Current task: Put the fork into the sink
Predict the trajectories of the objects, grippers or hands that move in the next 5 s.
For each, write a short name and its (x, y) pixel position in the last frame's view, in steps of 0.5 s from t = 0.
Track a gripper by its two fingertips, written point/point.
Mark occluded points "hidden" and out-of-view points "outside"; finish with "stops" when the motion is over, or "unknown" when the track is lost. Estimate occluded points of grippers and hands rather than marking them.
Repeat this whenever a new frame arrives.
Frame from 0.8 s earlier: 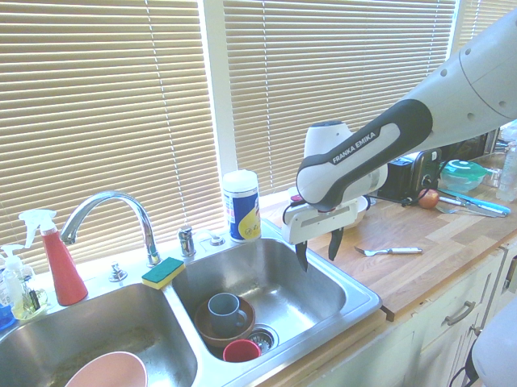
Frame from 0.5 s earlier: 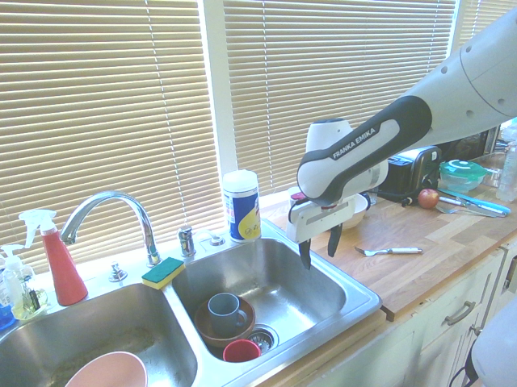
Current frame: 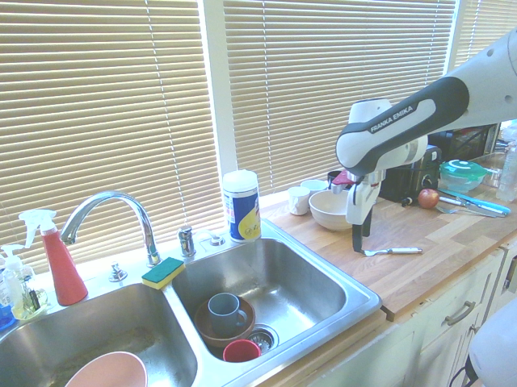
white-handled fork: (389, 252) (389, 252) (389, 252) (389, 252) (389, 252) (390, 253) (388, 251) (368, 244) (323, 243) (284, 274) (281, 295)
robot gripper: (358, 252)/(366, 237) (394, 254)/(396, 239) (399, 257)/(401, 242) (398, 261)/(400, 245) (397, 263)/(398, 248) (397, 260)/(398, 254) (396, 257)/(397, 253) (377, 251)/(379, 247) (329, 251)/(333, 247) (287, 281)/(292, 277) (283, 302)/(288, 298)

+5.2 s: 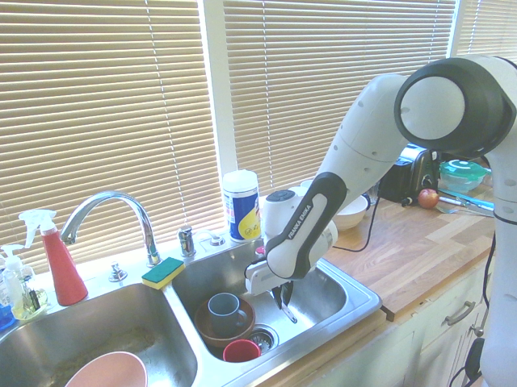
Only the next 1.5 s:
white-handled fork: (279, 303) (281, 318) (278, 322) (278, 322)
robot gripper: (281, 310)/(286, 306) (284, 326)/(289, 322) (285, 335)/(292, 332) (280, 335)/(295, 329)

